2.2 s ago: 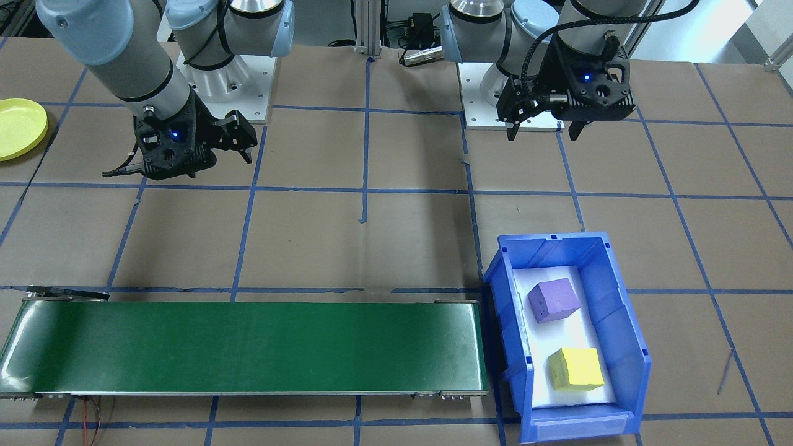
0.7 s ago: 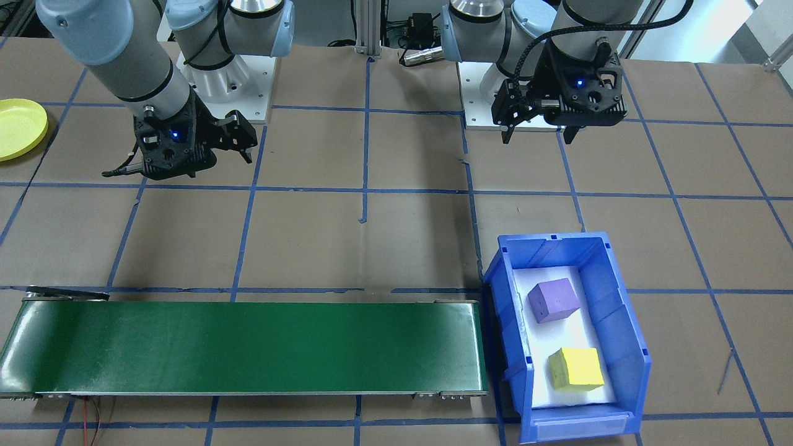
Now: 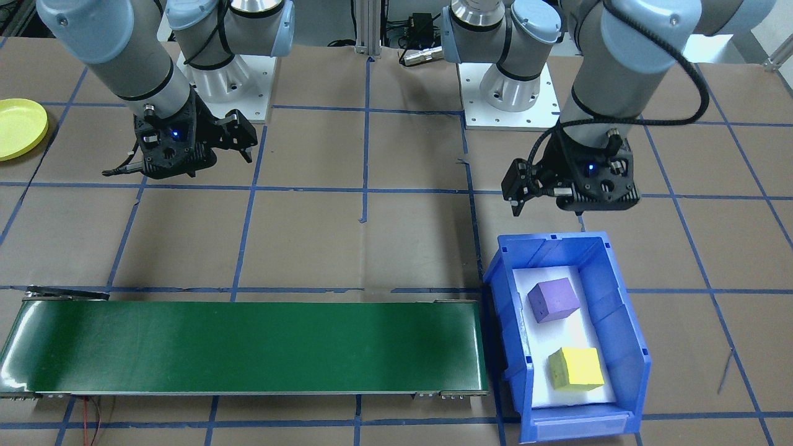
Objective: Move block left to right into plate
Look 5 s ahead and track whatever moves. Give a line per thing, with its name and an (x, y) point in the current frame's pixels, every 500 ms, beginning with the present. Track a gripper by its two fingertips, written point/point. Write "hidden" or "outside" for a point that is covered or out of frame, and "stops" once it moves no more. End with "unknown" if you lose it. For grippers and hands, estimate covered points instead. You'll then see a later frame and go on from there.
purple block: (554, 300) (554, 300) (554, 300) (554, 300) (552, 300) (535, 299) (519, 298) (500, 303) (474, 319) (449, 335) (427, 336)
robot's left gripper: (576, 208)/(519, 209) (596, 253)/(543, 256) (594, 285)/(544, 288) (584, 295)/(538, 298) (556, 304)/(547, 305) (576, 302)/(566, 302) (568, 292)/(557, 292) (484, 302)/(469, 300) (471, 327)/(431, 321) (476, 331)/(428, 324) (511, 323)/(452, 318)

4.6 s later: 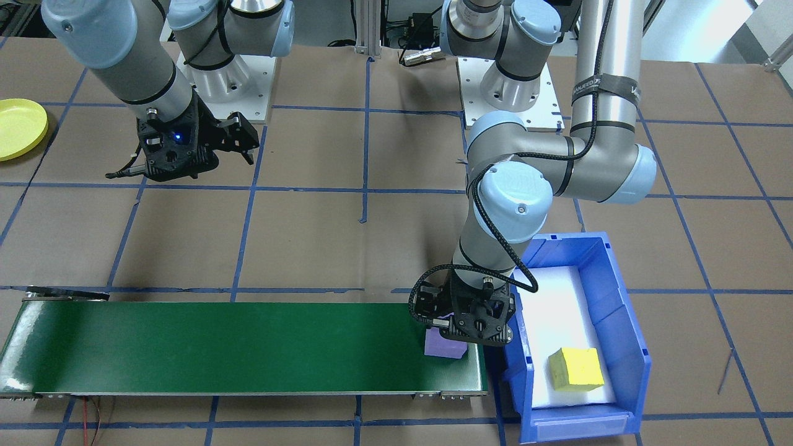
purple block: (446, 337) (425, 336) (404, 334) (384, 334) (365, 334) (345, 334) (324, 334) (304, 335) (284, 336) (264, 337) (243, 338)
yellow block: (576, 368) (576, 368) (576, 368) (576, 368) (576, 368) (578, 366) (582, 364) (553, 334) (514, 322) (481, 334) (450, 346)
robot's left gripper: (477, 331)/(428, 324) (520, 322)/(460, 318) (593, 337)/(534, 340) (603, 355)/(547, 353) (612, 363)/(560, 359) (593, 374)/(567, 372) (588, 379)/(577, 378) (579, 336)/(568, 336) (503, 315)/(490, 314) (471, 337)/(457, 336) (481, 350)/(430, 346)
robot's right gripper: (249, 160)/(198, 174) (250, 160)/(198, 174) (250, 160)/(198, 174) (250, 160)/(198, 174) (251, 170)/(199, 184) (260, 255)/(208, 264) (266, 315)/(216, 316) (267, 326)/(220, 320) (268, 327)/(222, 319) (269, 335)/(224, 325) (266, 335)/(237, 329)

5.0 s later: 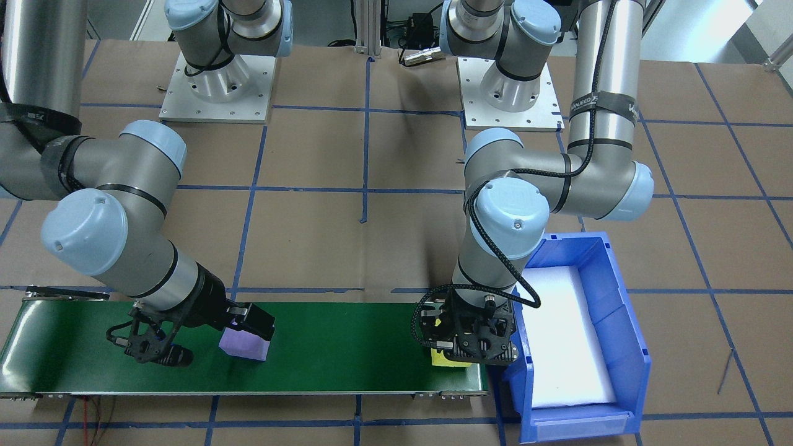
purple block: (245, 338) (216, 340) hidden hidden hidden hidden hidden hidden hidden hidden hidden
yellow block: (451, 346) (438, 347) (421, 347) (401, 347) (382, 347) (363, 347) (350, 347) (332, 347) (312, 347) (291, 347) (263, 348)
robot's left gripper: (480, 349)/(431, 346) (490, 339)/(434, 332) (539, 240)/(476, 235) (579, 164)/(516, 163) (579, 151)/(518, 149) (587, 149)/(525, 147) stops
robot's right gripper: (267, 335)/(234, 328) (243, 335)/(229, 333) (143, 312)/(125, 313) outside outside outside outside outside (72, 315)/(12, 325) (143, 335)/(89, 342) (184, 341)/(134, 344)

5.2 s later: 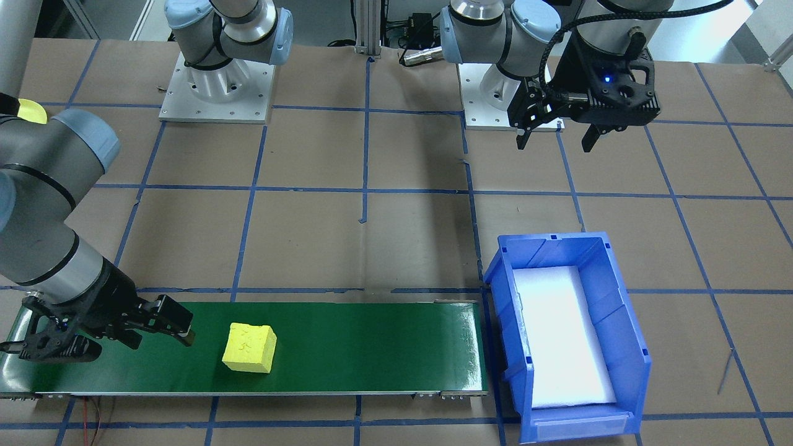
yellow block: (249, 348) (227, 349) (205, 349) (159, 332) (92, 300) (24, 267) hidden hidden hidden (1, 130) (1, 130)
robot's right gripper: (192, 340)/(143, 343) (210, 335)/(163, 336) (214, 336)/(167, 337) (208, 341)/(184, 342) (167, 340)/(140, 344) (50, 277)/(15, 282) outside outside (9, 121)/outside (1, 120)/outside outside

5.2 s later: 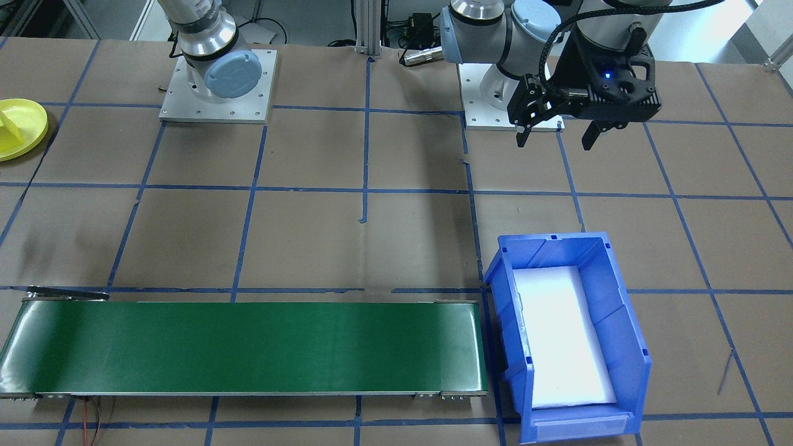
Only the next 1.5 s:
robot's right gripper: (29, 220)/outside (134, 240)/(72, 243) (188, 183)/(119, 187) (221, 170)/(155, 174)

